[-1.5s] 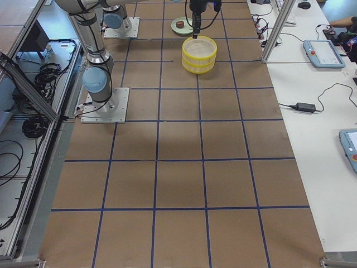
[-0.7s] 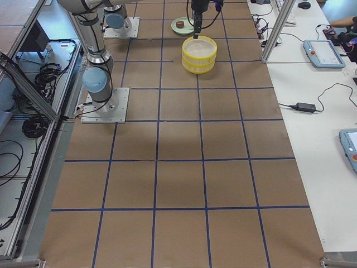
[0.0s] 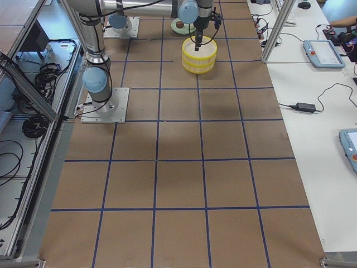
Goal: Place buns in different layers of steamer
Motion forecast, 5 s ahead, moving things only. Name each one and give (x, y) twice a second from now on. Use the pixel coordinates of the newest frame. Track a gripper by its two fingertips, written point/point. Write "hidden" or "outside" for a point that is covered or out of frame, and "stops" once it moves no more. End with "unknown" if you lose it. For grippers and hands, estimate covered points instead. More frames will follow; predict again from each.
yellow steamer top layer: (199, 51) (199, 51) (199, 51) (200, 51) (200, 50) (201, 51) (199, 56) (197, 61) (197, 64) (196, 66) (199, 62)
robot's left gripper: (188, 10)/(185, 16) (193, 15)/(189, 22) (194, 20)/(191, 26) (194, 22)/(192, 25) (197, 19)/(197, 19) (201, 16)/(200, 17) (202, 23)/(202, 23) (204, 39)/(204, 39) (207, 46)/(207, 48) (207, 36)/(207, 41) (195, 21)/(194, 29)
robot's right gripper: (197, 41)/(197, 50) (199, 44)/(199, 53) (202, 50)/(202, 59) (202, 55)/(202, 62) (202, 59)/(202, 62) (202, 59)/(202, 60) (199, 61)/(199, 62) (199, 73)/(199, 74) (199, 79)/(199, 80) (199, 78)/(200, 80) (200, 76)/(200, 77)

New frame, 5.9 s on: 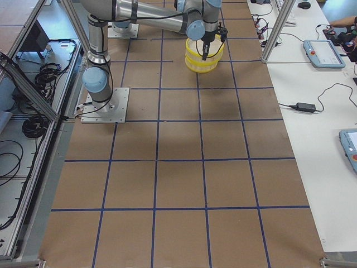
robot's left gripper: (177, 17)/(176, 24) (180, 17)/(179, 23) (180, 20)/(179, 23) (183, 19)/(183, 20) (188, 8)/(188, 9) outside outside outside outside (193, 4)/(192, 5) (203, 15)/(202, 15)
robot's right gripper: (204, 59)/(204, 60) (204, 55)/(204, 56) (203, 57)/(203, 58) (201, 59)/(201, 60) (201, 59)/(201, 60) (201, 59)/(201, 60) (202, 57)/(201, 62) (206, 49)/(206, 59) (195, 41)/(196, 52) stops

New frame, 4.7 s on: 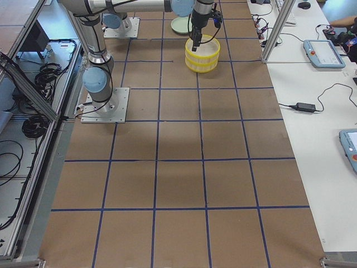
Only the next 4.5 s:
brown bun: hidden hidden hidden (209, 24) (206, 32) (203, 41) (202, 47) (202, 49) stops
robot's left gripper: (196, 7)/(195, 8) (205, 18)/(204, 18) (205, 19)/(204, 19) (208, 24)/(207, 24) (209, 33)/(209, 34) (205, 38)/(200, 40) (207, 36)/(199, 39) (208, 27)/(200, 31) (196, 6)/(189, 11) outside

